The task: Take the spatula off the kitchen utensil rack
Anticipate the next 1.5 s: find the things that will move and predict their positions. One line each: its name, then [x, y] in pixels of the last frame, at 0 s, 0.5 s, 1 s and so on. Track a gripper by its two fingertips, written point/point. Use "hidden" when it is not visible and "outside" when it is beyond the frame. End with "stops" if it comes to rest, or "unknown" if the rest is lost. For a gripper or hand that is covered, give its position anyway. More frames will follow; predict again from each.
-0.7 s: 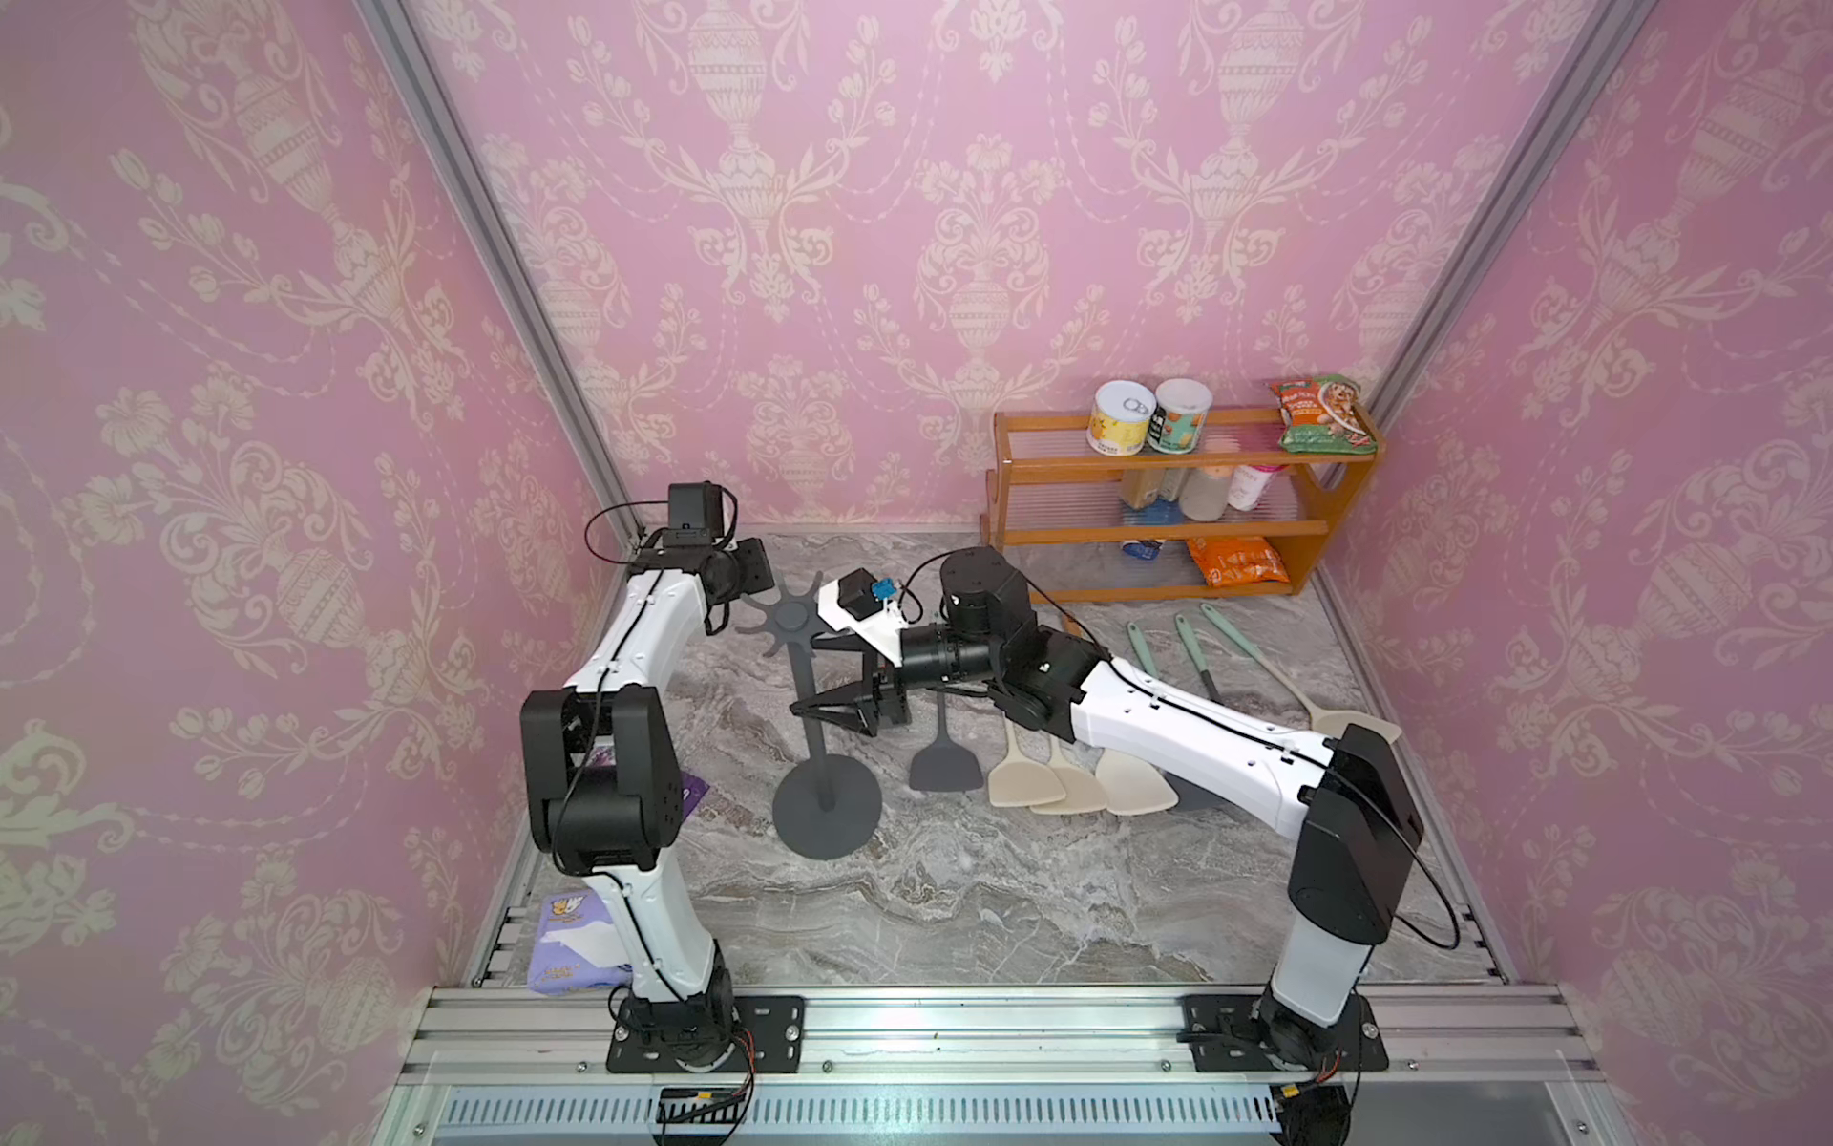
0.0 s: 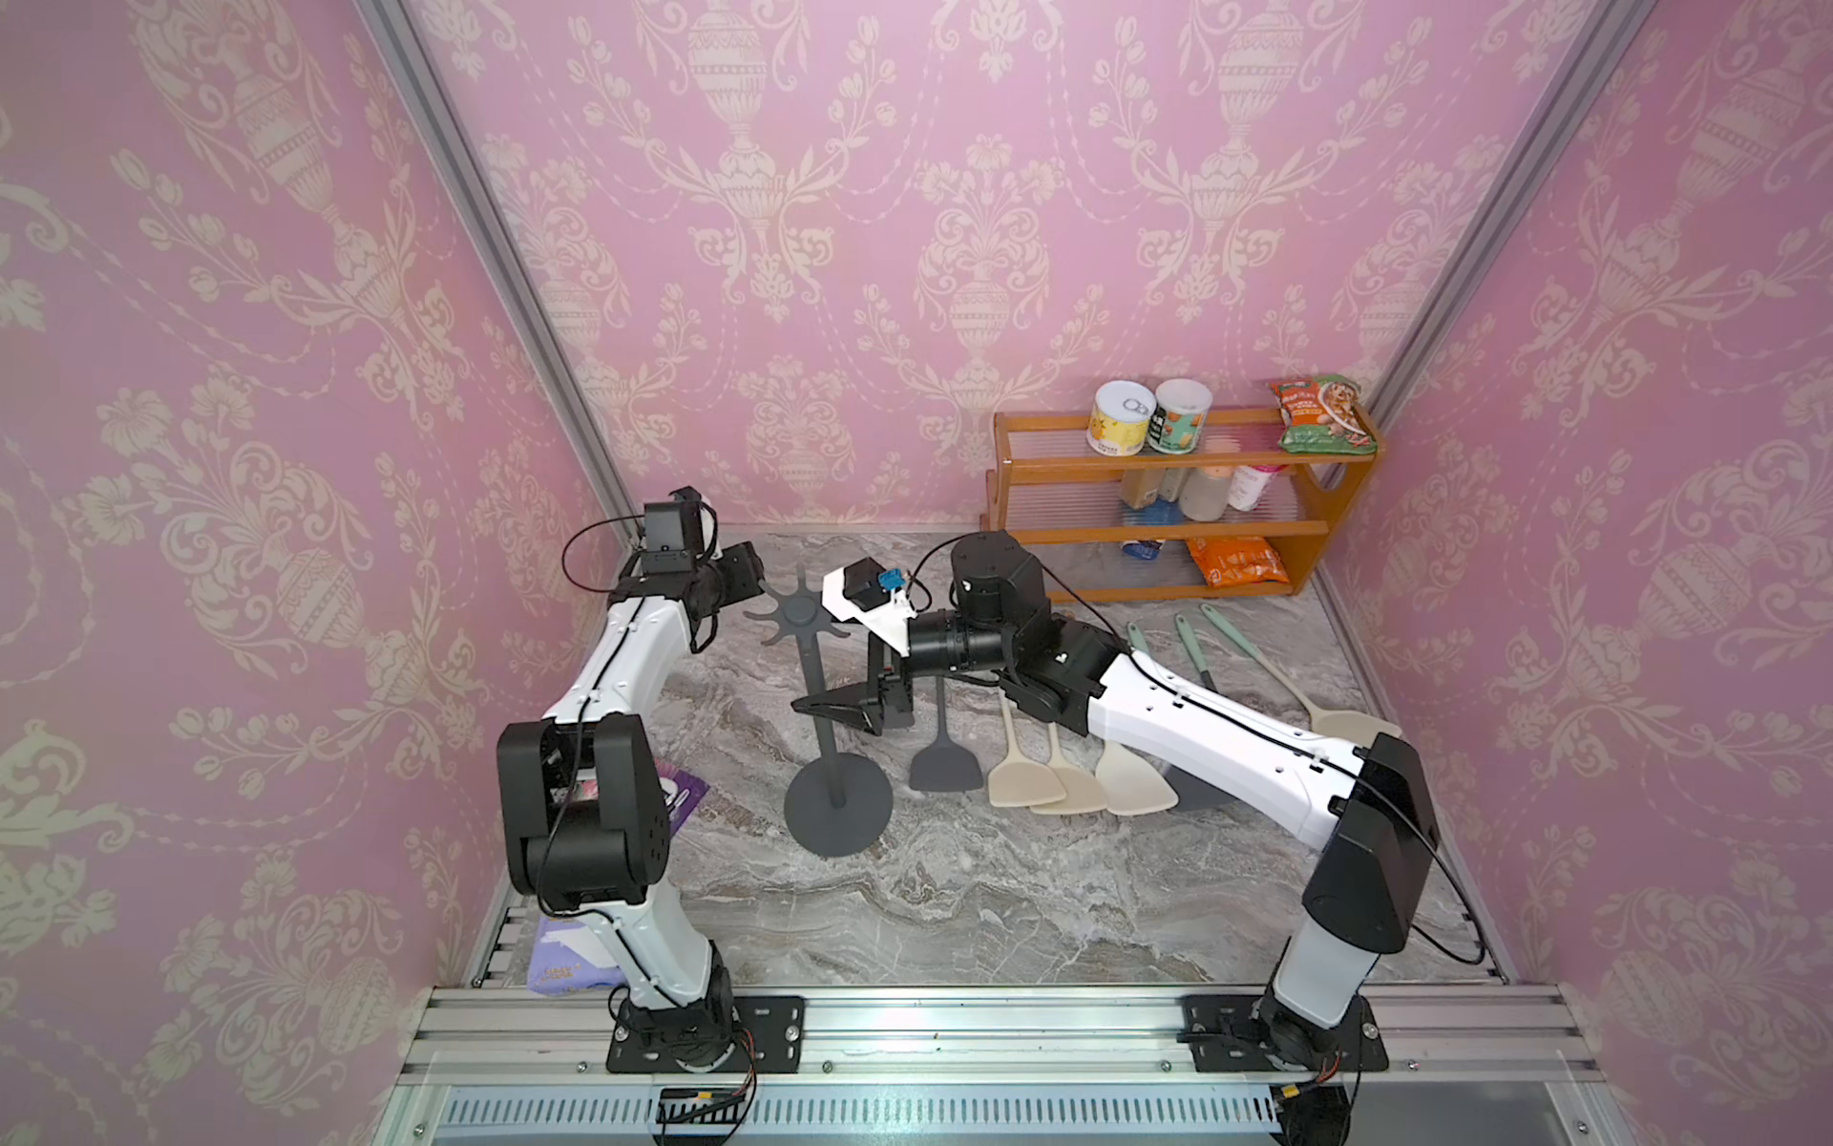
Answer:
robot's left gripper: [715, 577]/[756, 563] [658, 600]/[729, 578] [656, 696]/[727, 677] [726, 697]/[791, 698]
robot's right gripper: [794, 705]/[801, 619] [997, 615]/[1046, 553] [1165, 678]/[1234, 679] [1157, 695]/[1223, 694]

